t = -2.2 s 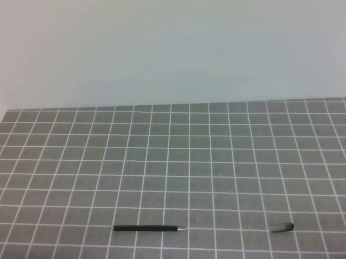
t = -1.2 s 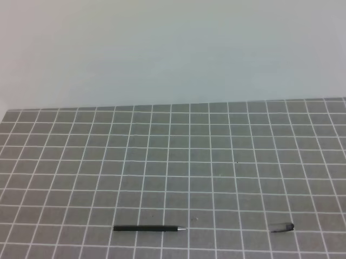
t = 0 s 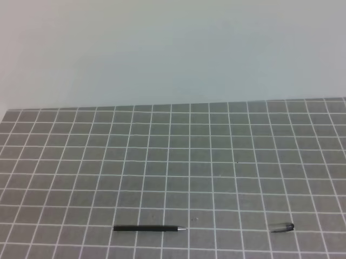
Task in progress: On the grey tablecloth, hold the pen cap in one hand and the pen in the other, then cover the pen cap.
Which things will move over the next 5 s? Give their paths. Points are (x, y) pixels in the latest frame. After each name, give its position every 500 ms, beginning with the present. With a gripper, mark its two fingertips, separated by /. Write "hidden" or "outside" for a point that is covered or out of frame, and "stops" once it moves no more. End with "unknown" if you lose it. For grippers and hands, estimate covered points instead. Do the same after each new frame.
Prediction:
clear and black pen cap: (282, 227) (282, 227) (282, 227) (282, 227) (282, 227) (282, 227) (284, 227) (288, 206) (275, 185) (261, 189) (261, 187)
left gripper: outside outside outside outside outside outside outside outside outside (48, 258)/(76, 221) (82, 243)/(97, 214)
right gripper: outside outside (329, 240)/(310, 230) (317, 240)/(299, 231) (304, 240)/(289, 230) (294, 238)/(288, 225) (291, 233)/(289, 226) (297, 210)/(295, 203) (285, 192)/(283, 184) (272, 197)/(271, 189) (271, 196)/(270, 188)

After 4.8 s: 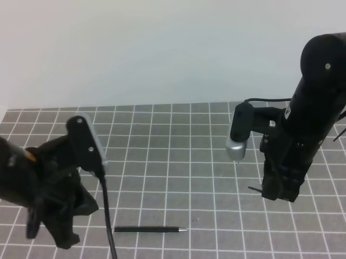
black pen: (150, 229) (150, 229) (150, 229) (150, 229) (149, 232) (149, 236) (149, 236) (149, 238) (146, 218) (143, 176) (138, 164)
clear and black pen cap: (261, 188) (262, 187) (263, 186) (263, 186) (261, 187) (258, 188) (258, 188) (258, 188) (261, 187) (257, 188) (244, 196)
left gripper: (75, 241)/(95, 208) (94, 245)/(102, 224) (106, 234)/(110, 222) (113, 240)/(114, 227) (118, 248)/(119, 234) (121, 255)/(123, 239) (123, 254)/(123, 239) (123, 250)/(123, 240) (118, 224)/(119, 218) (112, 180)/(114, 173) (106, 162)/(107, 155)
right gripper: (270, 196)/(270, 188) (271, 196)/(271, 188) (272, 195)/(271, 187) (272, 195)/(271, 187) (270, 196)/(270, 188) (267, 197)/(267, 189) (267, 197)/(267, 189) (267, 197)/(267, 189) (269, 196)/(269, 188) (266, 197)/(266, 188) (253, 205)/(253, 196)

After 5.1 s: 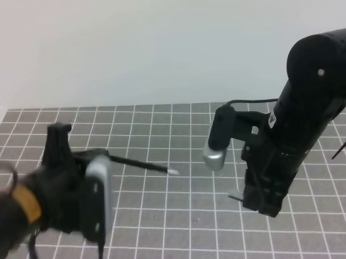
black pen: (137, 163) (141, 192) (160, 220) (152, 213) (159, 213) (155, 205) (151, 212) (151, 212) (153, 213) (158, 221) (160, 220)
clear and black pen cap: (242, 197) (217, 224) (208, 234) (205, 235) (205, 235) (216, 247) (219, 247) (215, 247) (211, 246) (212, 246) (214, 248)
left gripper: (104, 160)/(106, 153) (111, 182)/(114, 175) (132, 205)/(135, 198) (124, 201)/(126, 193) (130, 202)/(132, 195) (125, 195)/(128, 187) (123, 201)/(125, 194) (123, 202)/(125, 195) (125, 202)/(127, 195) (131, 208)/(133, 201) (133, 209)/(135, 201)
right gripper: (250, 207)/(251, 198) (226, 233)/(227, 224) (217, 243)/(218, 234) (214, 246)/(215, 236) (213, 246)/(214, 236) (223, 256)/(224, 247) (227, 256)/(228, 247) (223, 256)/(224, 247) (219, 255)/(220, 246) (220, 256)/(221, 247) (222, 257)/(223, 248)

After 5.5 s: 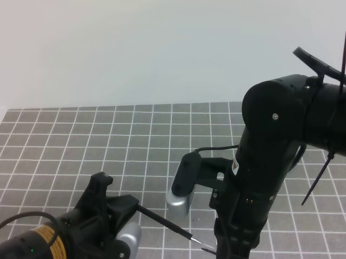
black pen: (161, 220) (161, 220) (160, 219) (163, 220) (162, 216) (170, 220) (173, 219) (164, 213) (181, 208) (233, 142) (254, 166)
clear and black pen cap: (215, 250) (216, 249) (215, 250) (210, 246) (205, 239) (209, 241) (208, 237) (199, 230) (211, 224) (244, 160) (261, 189)
left gripper: (135, 209)/(137, 201) (135, 208)/(137, 200) (134, 206)/(136, 199) (136, 207)/(138, 200) (134, 205)/(136, 197) (144, 211)/(146, 203) (147, 210)/(149, 202) (170, 223)/(148, 202) (173, 215)/(162, 193) (108, 149)/(101, 142) (92, 165)/(64, 156)
right gripper: (223, 258)/(224, 250) (225, 258)/(226, 249) (223, 258)/(224, 250) (218, 255)/(219, 246) (212, 249)/(214, 240) (218, 250)/(218, 241) (216, 247)/(217, 238) (206, 240)/(207, 231) (216, 232)/(218, 224) (252, 168)/(244, 166) (267, 197)/(258, 197)

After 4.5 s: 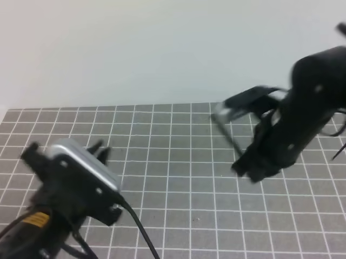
black pen: (233, 142) (254, 166) (257, 174) (257, 178) stops
clear and black pen cap: (244, 160) (261, 189) (265, 196) (265, 200) stops
left gripper: (108, 149)/(101, 142) (92, 165)/(64, 156) (97, 172)/(70, 162) (99, 173)/(72, 163) (99, 173)/(72, 163) (107, 171)/(80, 160) (114, 169)/(87, 158) (119, 158)/(99, 149) (114, 145)/(107, 141) (88, 173)/(81, 167) (78, 177)/(70, 172)
right gripper: (252, 168)/(244, 166) (267, 197)/(258, 197) (272, 204)/(264, 204) (272, 207)/(263, 207) (277, 206)/(259, 208) outside outside outside outside outside outside

